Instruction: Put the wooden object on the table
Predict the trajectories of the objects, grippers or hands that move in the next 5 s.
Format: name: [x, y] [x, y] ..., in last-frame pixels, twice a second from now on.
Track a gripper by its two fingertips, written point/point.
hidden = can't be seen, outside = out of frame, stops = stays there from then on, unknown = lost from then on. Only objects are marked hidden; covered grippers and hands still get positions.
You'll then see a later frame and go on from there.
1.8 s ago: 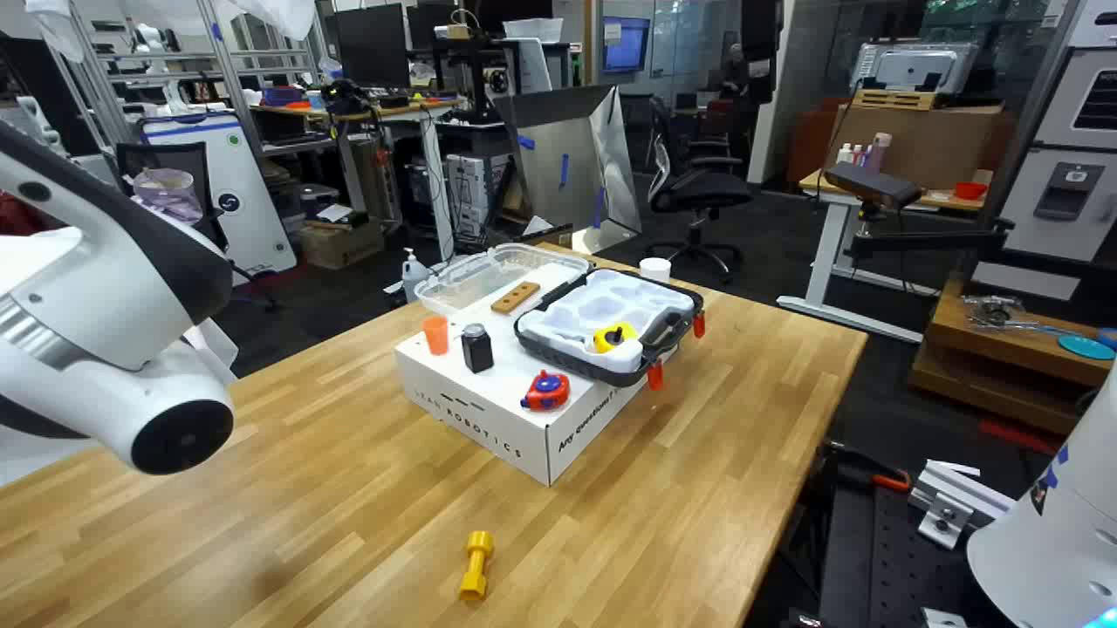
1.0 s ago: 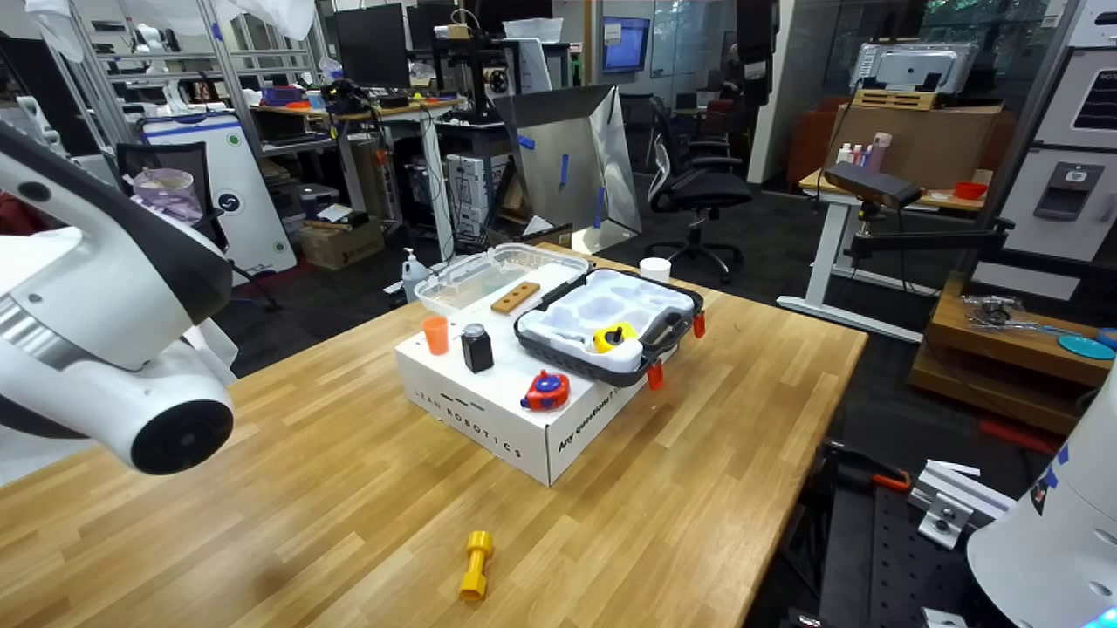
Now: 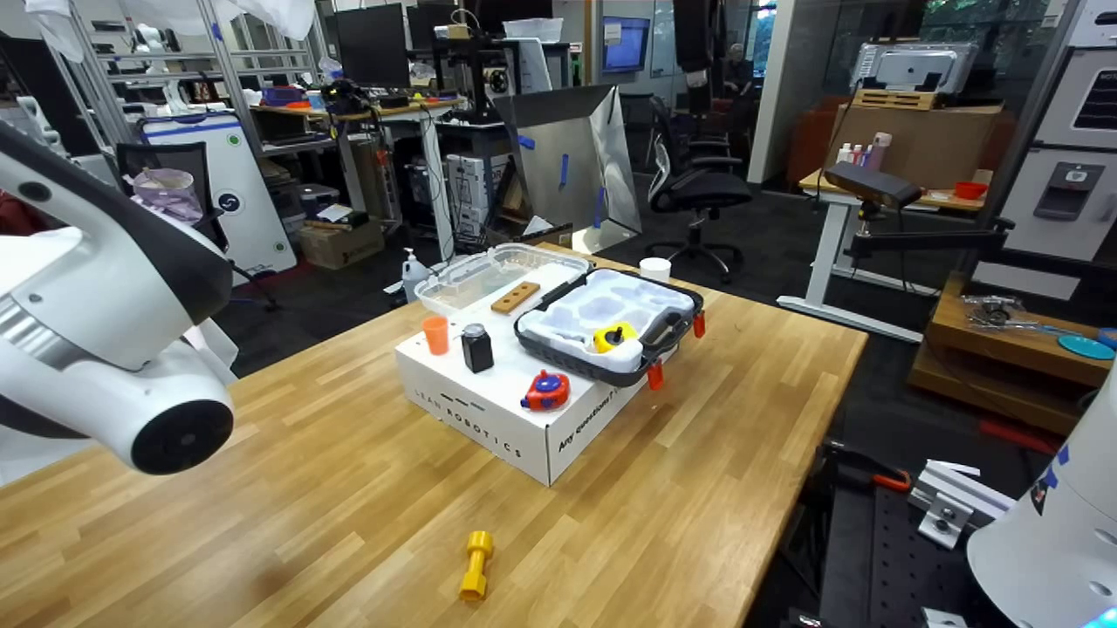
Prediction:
gripper: [713, 97]/[702, 111] [662, 118]/[643, 130] [640, 129]/[617, 141] [640, 134]/[617, 146] [606, 157]/[570, 166] [574, 163]/[530, 176] [572, 163]/[527, 176] [552, 177]/[505, 188] [527, 184]/[478, 196] [527, 184]/[478, 196] [518, 208]/[464, 212]

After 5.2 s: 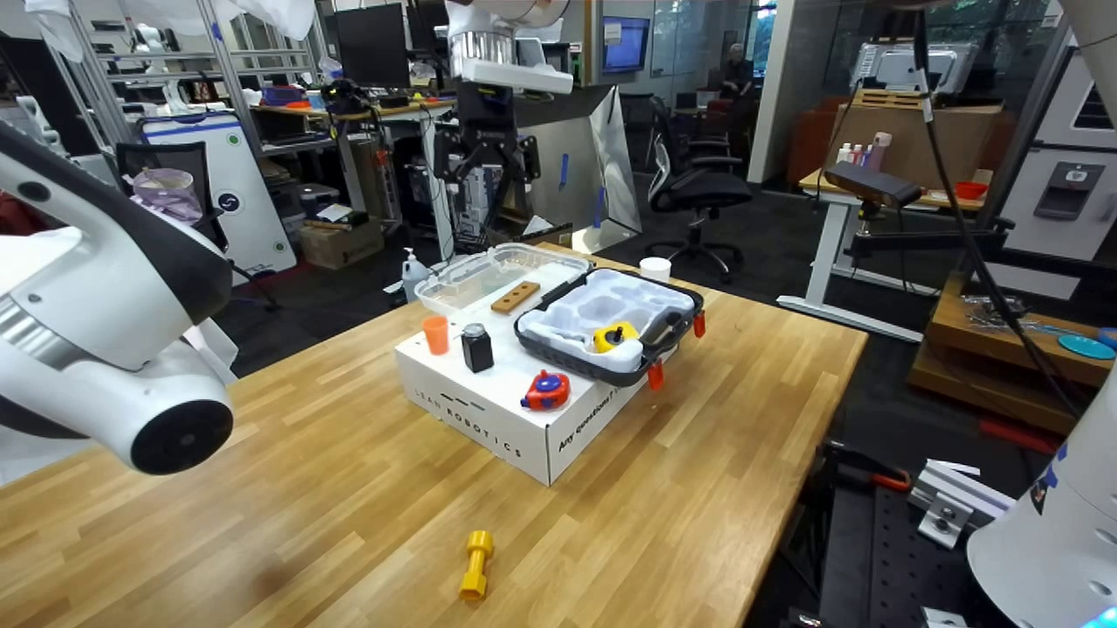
gripper: [518, 210]/[464, 212] [517, 212]/[463, 214] [515, 214]/[461, 216] [520, 228]/[467, 227] [522, 230]/[470, 229] [522, 233]/[471, 231] [529, 247]/[485, 241] [532, 255]/[490, 249] [531, 257]/[490, 251] [541, 282]/[501, 278] [545, 287]/[506, 283]

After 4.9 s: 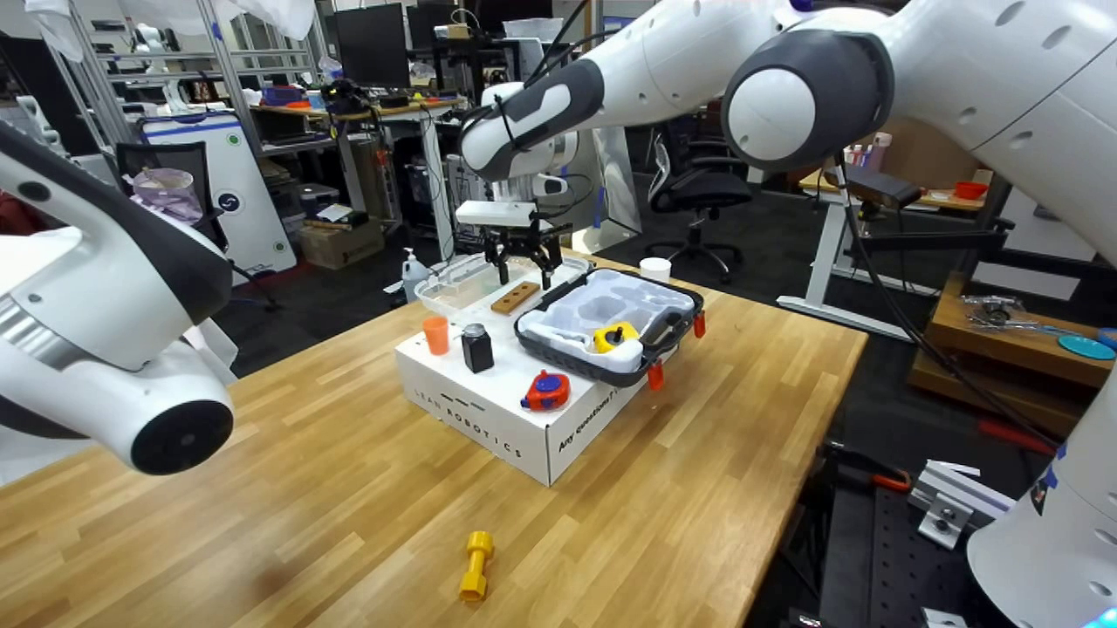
wooden block with holes: [515, 297] [515, 297] [515, 297] [515, 297] [515, 297] [512, 289] [506, 258] [495, 237] [489, 244] [484, 253] [478, 262]
gripper: [545, 288]/[506, 283] [541, 290]/[503, 285] [538, 298]/[500, 293] [537, 298]/[502, 293] [529, 295]/[511, 293] [527, 288]/[510, 285] [522, 257]/[503, 255] [508, 237]/[485, 239] [507, 241]/[484, 246] [509, 242]/[486, 247] [483, 255]/[460, 264]

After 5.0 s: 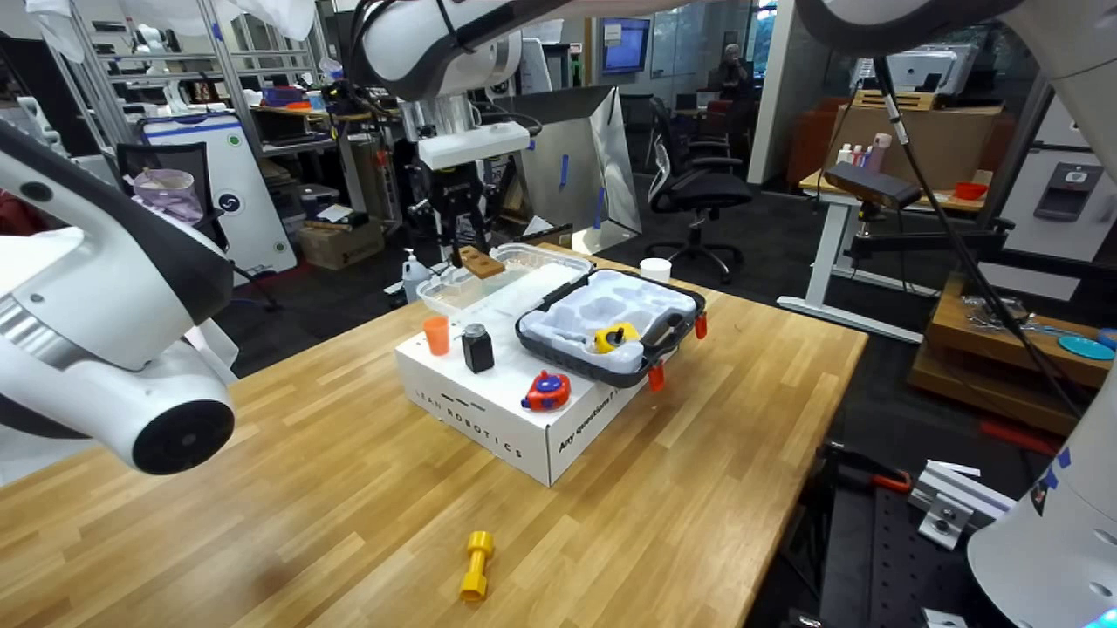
wooden block with holes: [478, 262] [461, 273] [456, 281] [452, 286] [433, 317] [408, 372] [405, 403] [415, 415] [422, 422] [429, 427] [429, 436]
gripper: [483, 255]/[460, 264] [456, 268]/[436, 278] [453, 274]/[433, 285] [452, 275]/[432, 286] [424, 312]/[401, 325] [403, 366]/[380, 382] [405, 398]/[381, 414] [422, 411]/[398, 424] [427, 415]/[404, 429] [431, 419]/[412, 437] [431, 429]/[413, 447]

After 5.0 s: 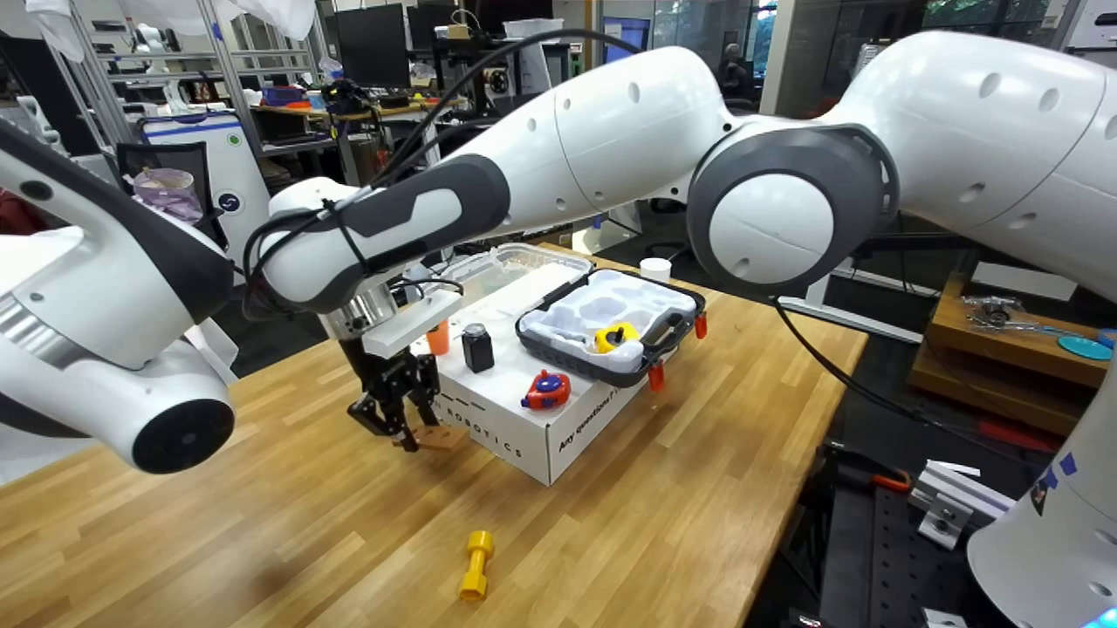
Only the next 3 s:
wooden block with holes: [429, 436] [433, 446] [442, 459] [450, 482] stops
gripper: [431, 429]/[413, 447] [434, 439]/[415, 457] [444, 453]/[426, 472] [448, 444]/[420, 472] [449, 442]/[418, 473] [441, 395]/[399, 430] [473, 365]/[439, 391]

